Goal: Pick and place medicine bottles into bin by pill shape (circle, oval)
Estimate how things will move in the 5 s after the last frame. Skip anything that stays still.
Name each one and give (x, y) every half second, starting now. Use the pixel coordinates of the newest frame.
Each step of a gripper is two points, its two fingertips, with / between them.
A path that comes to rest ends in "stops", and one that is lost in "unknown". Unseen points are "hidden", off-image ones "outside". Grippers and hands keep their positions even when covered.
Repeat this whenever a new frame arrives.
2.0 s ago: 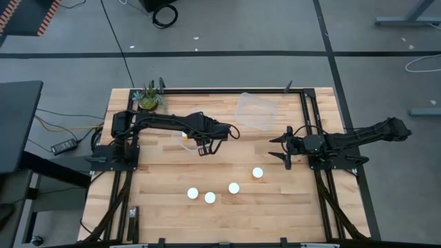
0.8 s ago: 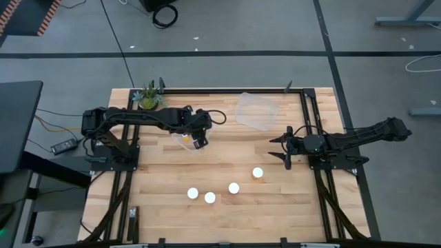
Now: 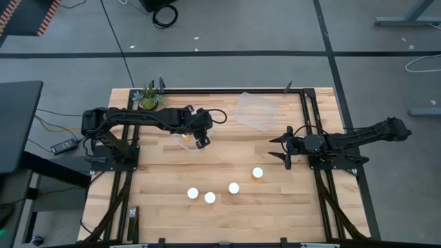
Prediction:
robot's left gripper: (202, 125)/(205, 130) (201, 133)/(204, 138) (199, 135)/(201, 139) (197, 131)/(200, 136) (197, 130)/(200, 134) (195, 132)/(198, 136) (196, 134)/(199, 137) (199, 133)/(202, 136) (199, 134)/(202, 137) (198, 131)/(203, 136) (199, 129)/(204, 136)

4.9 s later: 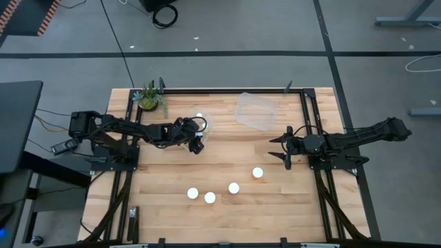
robot's left gripper: (198, 130)/(203, 136) (201, 130)/(206, 137) (202, 163)/(204, 170) (193, 184)/(196, 190) (181, 193)/(187, 202) (184, 192)/(192, 202) (188, 188)/(196, 199) (190, 189)/(196, 197) (191, 184)/(196, 192) (196, 172)/(200, 180) (211, 147)/(215, 156)

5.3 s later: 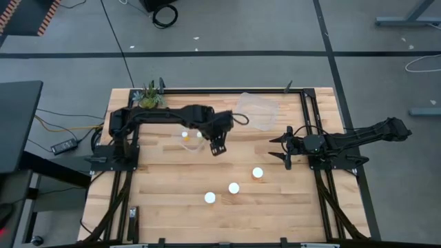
large orange medicine bottle with white cap: hidden (234, 109) (242, 103) (248, 99) (255, 102) (252, 108) (248, 112) (245, 113) (244, 113) (243, 113) hidden
robot's left gripper: (217, 136)/(220, 144) (227, 112)/(230, 120) (240, 97)/(242, 105) (244, 96)/(246, 103) (252, 98)/(253, 106) (250, 104)/(251, 112) (245, 108)/(246, 116) stops

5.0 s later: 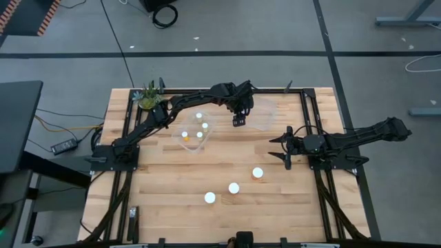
robot's left gripper: (243, 108)/(244, 117) (244, 108)/(245, 118) (250, 108)/(250, 119) (244, 132)/(241, 143) (228, 156)/(226, 167) (220, 172)/(219, 181) (211, 182)/(210, 189) (199, 177)/(200, 181) (209, 171)/(209, 174) (221, 175)/(221, 178) (226, 168)/(226, 169)

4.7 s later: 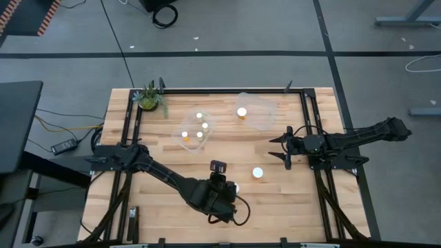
robot's left gripper: (225, 176)/(224, 178) (224, 162)/(224, 163) (221, 165)/(221, 166) (217, 156)/(217, 156) (214, 153)/(214, 155) (209, 153)/(209, 155) (200, 151)/(200, 152) (192, 150)/(192, 152) (187, 149)/(187, 151) stops
robot's right gripper: (268, 152)/(269, 141) (268, 152)/(269, 141) (268, 151)/(269, 140) (267, 150)/(268, 139) (267, 147)/(268, 138) (264, 148)/(265, 139) (251, 152)/(253, 142) (242, 164)/(244, 152) (242, 163)/(246, 152) (247, 166)/(252, 156) (250, 171)/(257, 160)

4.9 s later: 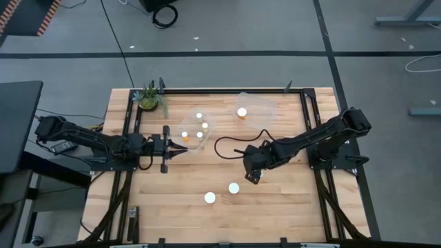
robot's right gripper: (249, 170)/(256, 159) (253, 174)/(260, 163) (253, 178)/(259, 166) (254, 177)/(259, 167) (254, 174)/(259, 165) (248, 161)/(253, 152) (244, 141)/(249, 133) (246, 125)/(251, 117) (252, 111)/(259, 105) (254, 109)/(261, 104) (247, 106)/(254, 101)

